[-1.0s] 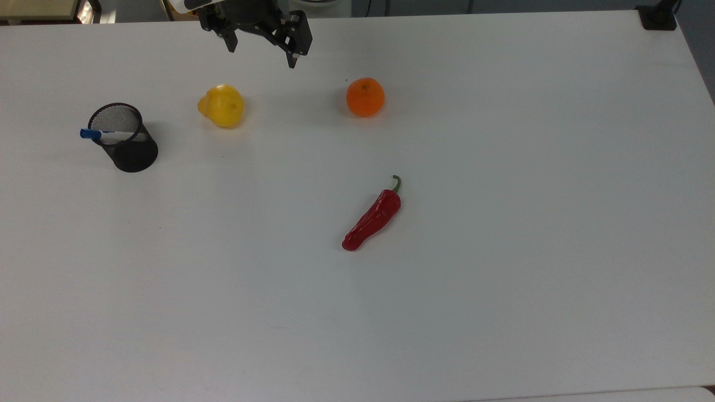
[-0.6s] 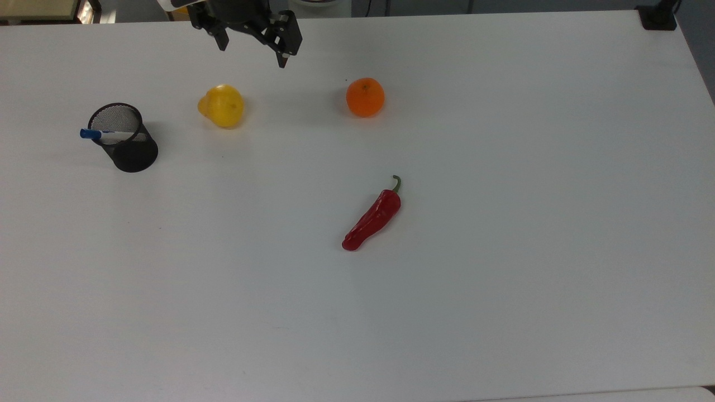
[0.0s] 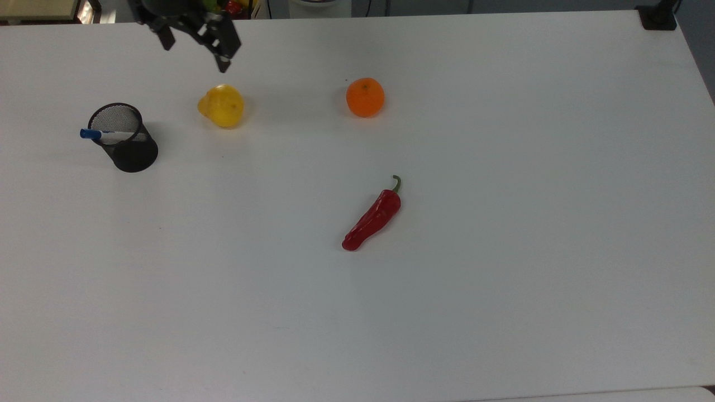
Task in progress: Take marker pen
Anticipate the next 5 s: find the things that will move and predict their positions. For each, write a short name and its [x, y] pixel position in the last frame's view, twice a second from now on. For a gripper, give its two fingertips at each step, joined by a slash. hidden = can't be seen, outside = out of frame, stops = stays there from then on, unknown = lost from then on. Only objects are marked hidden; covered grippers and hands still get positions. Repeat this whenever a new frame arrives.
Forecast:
white marker with blue cap: [114, 136] [114, 136] [114, 136] [114, 136] [114, 136] [108, 134] [90, 125] [95, 96] [174, 88] [244, 85] hidden
gripper: [170, 47]/[221, 68] [107, 63]/[152, 87] [49, 84]/[87, 111] [51, 106]/[89, 132] [72, 125]/[101, 145] [84, 136]/[91, 141] [58, 125]/[66, 130] [56, 90]/[65, 94] [145, 90]/[154, 94] [223, 92]/[233, 94] [295, 117]/[305, 119]

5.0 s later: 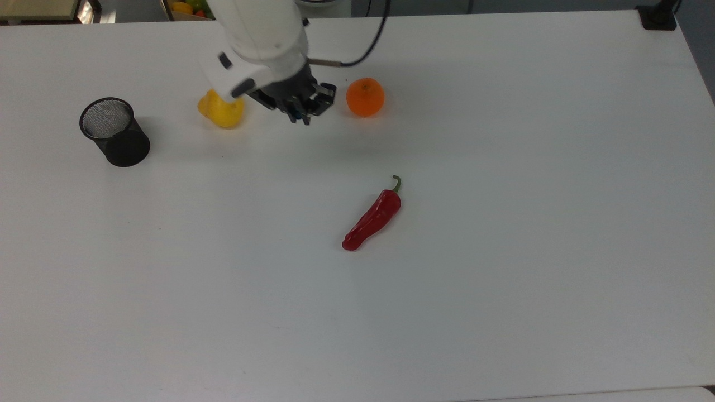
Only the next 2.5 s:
gripper: [295, 117]/[305, 119] [320, 140]/[329, 141] [324, 147]/[333, 147] [314, 151]/[338, 152] [299, 152]/[347, 153] [269, 130]/[321, 140]

